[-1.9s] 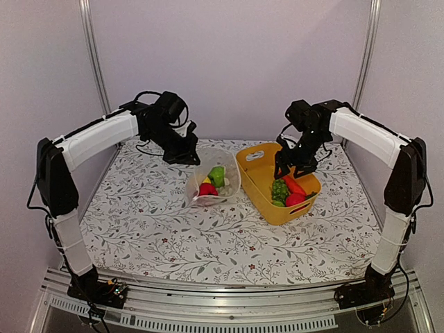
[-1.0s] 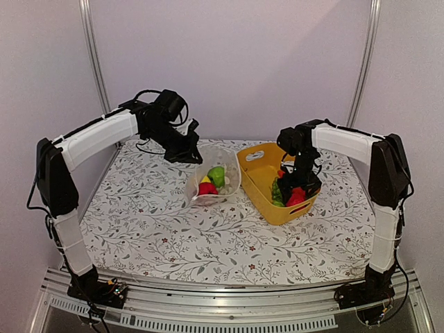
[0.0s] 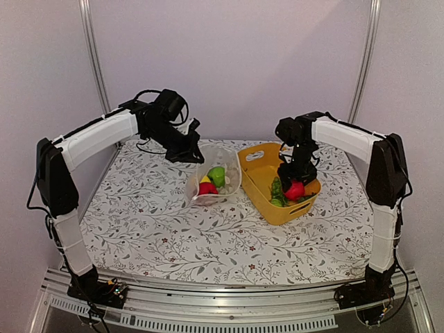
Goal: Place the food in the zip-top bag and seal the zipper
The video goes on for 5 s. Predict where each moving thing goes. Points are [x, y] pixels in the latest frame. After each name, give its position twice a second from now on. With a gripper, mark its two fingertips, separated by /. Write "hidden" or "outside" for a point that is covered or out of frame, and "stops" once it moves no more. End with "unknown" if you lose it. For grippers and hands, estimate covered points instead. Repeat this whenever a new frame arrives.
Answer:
red apple: [294, 190] [275, 169] [242, 158] [231, 162] [227, 177] [224, 186] [219, 188] [219, 189] [213, 171] [217, 177] [221, 180]
robot's left gripper: [203, 162]/[203, 162] [207, 161]/[207, 161] [209, 158]/[209, 158] [209, 158]/[209, 158] [209, 160]/[209, 160] [207, 158]/[207, 158] [202, 154]/[202, 154] [202, 153]/[202, 153] [196, 149]/[196, 149] [197, 147]/[197, 147] [199, 153]/[199, 153]
robot's right gripper: [286, 190]/[302, 185] [268, 168]/[285, 166] [237, 150]/[249, 152] [223, 162]/[237, 164] [215, 171]/[238, 172] [221, 162]/[246, 164] [238, 178]/[253, 178] [237, 185]/[237, 185] [231, 148]/[231, 148] [229, 158]/[231, 159] [243, 141]/[262, 150]

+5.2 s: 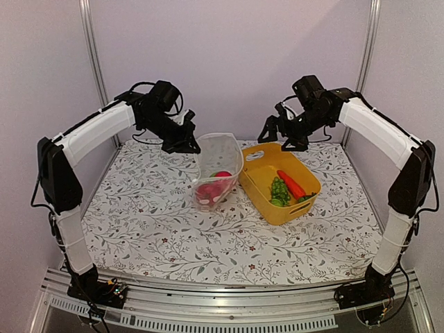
green grape bunch: [280, 191] [280, 191] [280, 191] [280, 192] [279, 192] [277, 187] [268, 161] [255, 124] [238, 133] [229, 149] [224, 159]
robot's left gripper: [200, 152]/[200, 152] [200, 152]/[200, 152] [200, 152]/[200, 152] [200, 151]/[200, 151] [201, 151]/[201, 151] [201, 151]/[201, 151] [202, 150]/[202, 150] [203, 150]/[203, 150] [207, 148]/[207, 148] stops
robot's right gripper: [258, 142]/[281, 150] [273, 169]/[290, 169] [275, 187]/[289, 186] [277, 197]/[289, 194] [278, 203]/[289, 200] [278, 201]/[282, 200] [271, 168]/[274, 168] [259, 129]/[262, 129] [241, 144]/[243, 145] [232, 162]/[234, 164] [223, 163]/[229, 166]

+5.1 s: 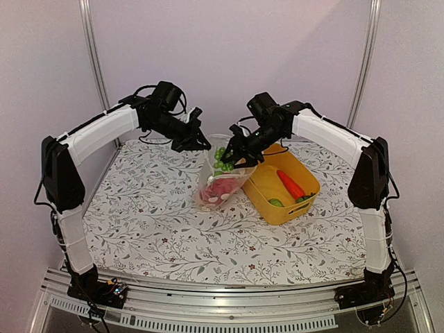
clear zip-top bag: [223, 172] [223, 171] [223, 171] [221, 174] [224, 177] [225, 177] [222, 176] [230, 182] stops
red apple: [226, 184] [226, 183] [226, 184] [224, 186] [227, 188] [229, 187] [227, 186] [236, 192] [231, 191] [232, 188] [231, 186]
green grape bunch: [223, 160] [225, 159] [228, 157] [231, 161] [230, 159] [230, 156] [232, 157] [226, 148] [229, 150] [236, 151] [235, 148]
robot's left gripper: [210, 148]/[210, 148] [210, 146]/[210, 146] [210, 147]/[210, 147] [209, 147]/[209, 147] [214, 146]/[214, 146] [218, 145]/[218, 145] [217, 141]/[217, 141] [218, 153]/[218, 153] [214, 151]/[214, 151] [223, 144]/[223, 144] [226, 144]/[226, 144]
robot's right gripper: [222, 162]/[231, 167] [222, 158]/[234, 165] [218, 149]/[240, 160] [228, 170]/[250, 177] [223, 149]/[243, 161] [224, 151]/[244, 164] [224, 160]/[245, 172] [215, 139]/[230, 155] [224, 148]/[243, 161] [226, 145]/[246, 156] [221, 139]/[240, 153]

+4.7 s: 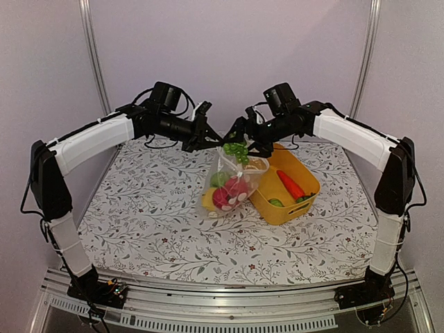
clear zip-top bag: [232, 179] [230, 178] [230, 174] [232, 175] [230, 175] [224, 176] [225, 180] stops
red apple: [236, 187] [232, 185] [235, 184] [236, 184] [232, 186] [226, 191] [225, 195] stops
green grape bunch: [236, 150] [234, 146] [233, 145] [237, 146] [235, 158] [228, 178] [229, 187] stops
orange carrot with green leaves: [294, 187] [294, 187] [294, 187] [294, 187] [294, 187] [294, 187] [294, 187] [294, 187] [295, 188] [290, 189] [283, 163]
robot's left gripper: [224, 143]/[224, 143] [228, 145]/[228, 145] [220, 148]/[220, 148] [223, 141]/[223, 141] [227, 146]/[227, 146] [225, 143]/[225, 143] [209, 156]/[209, 156] [206, 162]/[206, 162] [205, 162]/[205, 162] [206, 158]/[206, 158] [207, 158]/[207, 158]
robot's right gripper: [224, 141]/[244, 153] [220, 133]/[235, 151] [228, 137]/[238, 149] [227, 143]/[242, 158] [230, 141]/[246, 156] [232, 148]/[248, 163] [250, 138]/[269, 150] [275, 178]/[293, 178] [283, 189]/[301, 185] [286, 192]/[294, 191] [275, 153]/[282, 154]

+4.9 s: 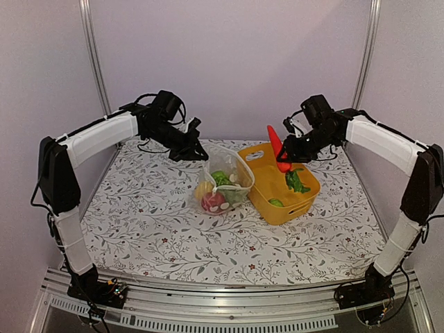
red apple: [225, 196] [225, 196] hidden hidden hidden [231, 186] [228, 184] stops
green grape bunch: [226, 185] [227, 186] [233, 192] [233, 196] [233, 196] [229, 196] [226, 194] stops
orange carrot with green leaves: [285, 161] [266, 176] [267, 198] [248, 192] [234, 184] [226, 180] [222, 178] [219, 176] stops
light green cucumber: [277, 204] [277, 204] hidden [277, 204] [277, 204] [277, 204] [277, 204] [277, 204] [278, 204] [282, 203] [287, 202]
robot's left gripper: [207, 158]/[207, 158] [211, 159]/[211, 159] [226, 165]/[226, 165] [227, 172]/[227, 172] [233, 169]/[233, 169] [221, 162]/[221, 162] [209, 154]/[209, 154] stops
robot's right gripper: [278, 161]/[285, 161] [256, 170]/[260, 174] [259, 197]/[263, 204] [237, 182]/[241, 190] [227, 173]/[232, 181] [218, 163]/[228, 178] [217, 131]/[232, 155] [268, 149]/[289, 156] [278, 194]/[297, 192] [267, 207]/[284, 202] [273, 208]/[291, 204]

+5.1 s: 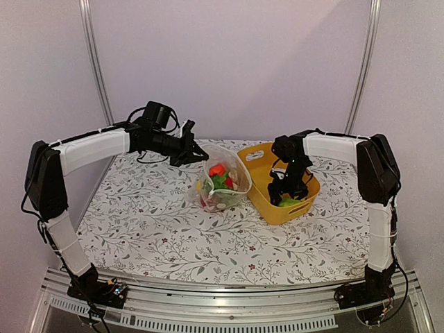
clear zip-top bag: [220, 179] [220, 179] [220, 179] [219, 179] [215, 181] [210, 182] [209, 181] [209, 181] [209, 181] [207, 183] [205, 196]
red apple: [225, 182] [225, 182] [225, 182] [225, 182] hidden hidden hidden hidden hidden hidden [221, 205]
green grape bunch: [223, 193] [223, 193] [223, 193] [223, 193] [220, 197] [214, 198] [212, 198] [212, 198] [211, 198] [209, 197] [207, 199]
orange carrot with green leaves: [219, 176] [219, 176] [219, 176] [217, 176] [209, 177] [203, 178] [204, 178] [204, 178] [204, 177] [203, 176] [194, 186]
light green cucumber: [288, 202] [287, 195] [281, 166] [240, 169] [222, 186] [216, 191] [214, 191] [213, 191] [212, 191] [206, 190] [201, 183]
robot's left gripper: [207, 157]/[207, 157] [207, 157]/[207, 157] [207, 157]/[207, 157] [207, 157]/[207, 157] [206, 153]/[206, 153] [204, 155]/[204, 155] [202, 156]/[202, 156] [201, 158]/[201, 158] [201, 158]/[201, 158] [195, 156]/[199, 153] [155, 144]/[163, 148]
robot's right gripper: [273, 207]/[291, 204] [276, 210]/[294, 207] [271, 170]/[286, 169] [226, 168]/[239, 170] [207, 184]/[220, 188] [205, 179]/[227, 184] [219, 189]/[228, 183] [217, 201]/[223, 191] [218, 208]/[221, 200] [213, 204]/[213, 204] [205, 188]/[205, 188]

